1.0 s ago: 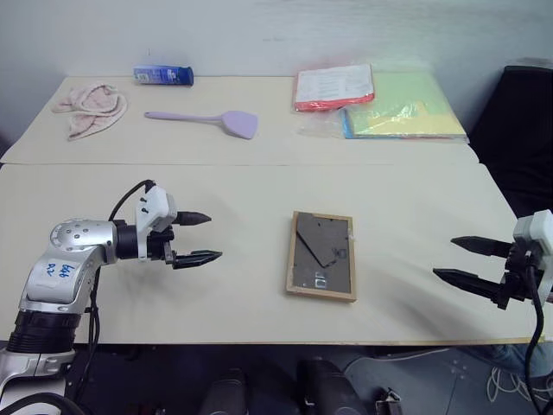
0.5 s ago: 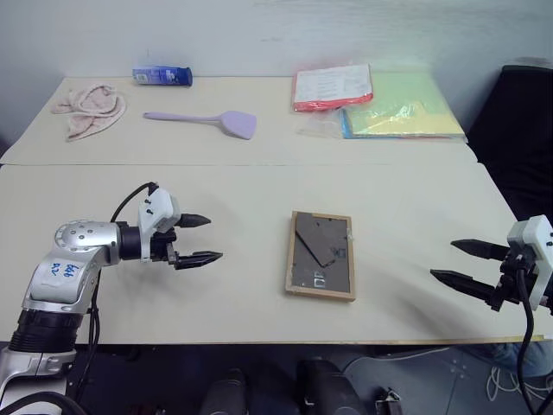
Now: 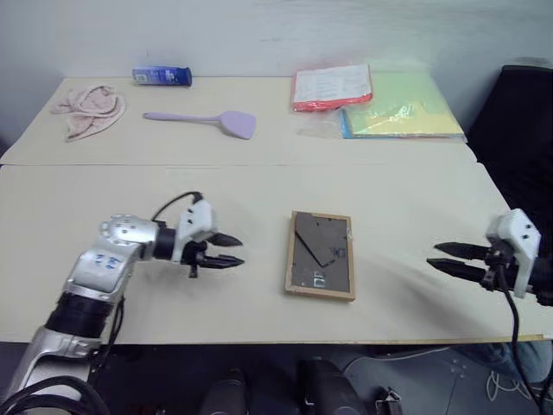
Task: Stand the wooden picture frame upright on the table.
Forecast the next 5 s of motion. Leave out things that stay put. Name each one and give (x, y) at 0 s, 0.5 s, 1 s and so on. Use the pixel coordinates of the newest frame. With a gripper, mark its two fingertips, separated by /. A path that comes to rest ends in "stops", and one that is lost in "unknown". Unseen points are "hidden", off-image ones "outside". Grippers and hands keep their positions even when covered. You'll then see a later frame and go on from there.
wooden picture frame: (321, 256) (324, 255) (327, 254) (325, 252) (323, 249) (317, 235) (306, 201) (323, 197) (335, 201) (325, 197) (319, 193)
left gripper: (243, 244)/(245, 262) (289, 271)/(288, 273) (280, 271)/(283, 280) (296, 272)/(301, 274) (312, 273)/(319, 268) (310, 259)/(315, 255) (294, 232)/(298, 227) (304, 233)/(308, 229) (312, 234)/(316, 231) (305, 229)/(309, 225) (298, 225)/(303, 221)
right gripper: (434, 246)/(426, 260) (365, 244)/(365, 246) (357, 243)/(357, 246) (355, 253)/(355, 255) (354, 262)/(354, 265) (359, 247)/(356, 255) (377, 197)/(366, 221) (336, 159)/(325, 179) (329, 180)/(304, 214) (340, 190)/(330, 232) (370, 178)/(362, 223)

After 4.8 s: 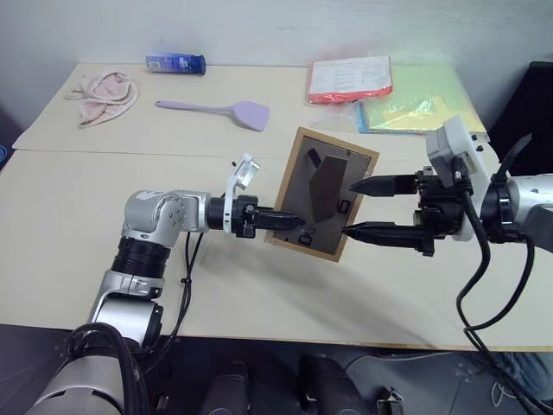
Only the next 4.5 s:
wooden picture frame: (322, 194) (314, 192) (314, 187) (318, 188) (322, 191) (327, 188) (312, 188) (289, 197) (301, 216) (309, 222)
left gripper: (302, 226)/(306, 222) (294, 224)/(298, 220) (295, 220)/(299, 216) (299, 220)/(303, 216) (302, 222)/(306, 218) (254, 200)/(257, 206) (217, 191)/(223, 214) (213, 200)/(224, 238) (217, 199)/(227, 236) (221, 199)/(230, 235)
right gripper: (349, 188)/(341, 230) (402, 163)/(394, 213) (386, 160)/(380, 193) (356, 160)/(354, 183) (338, 165)/(340, 180) (343, 166)/(344, 176) (325, 186)/(323, 195) (295, 220)/(290, 228) (299, 238)/(294, 246) (332, 258)/(324, 287)

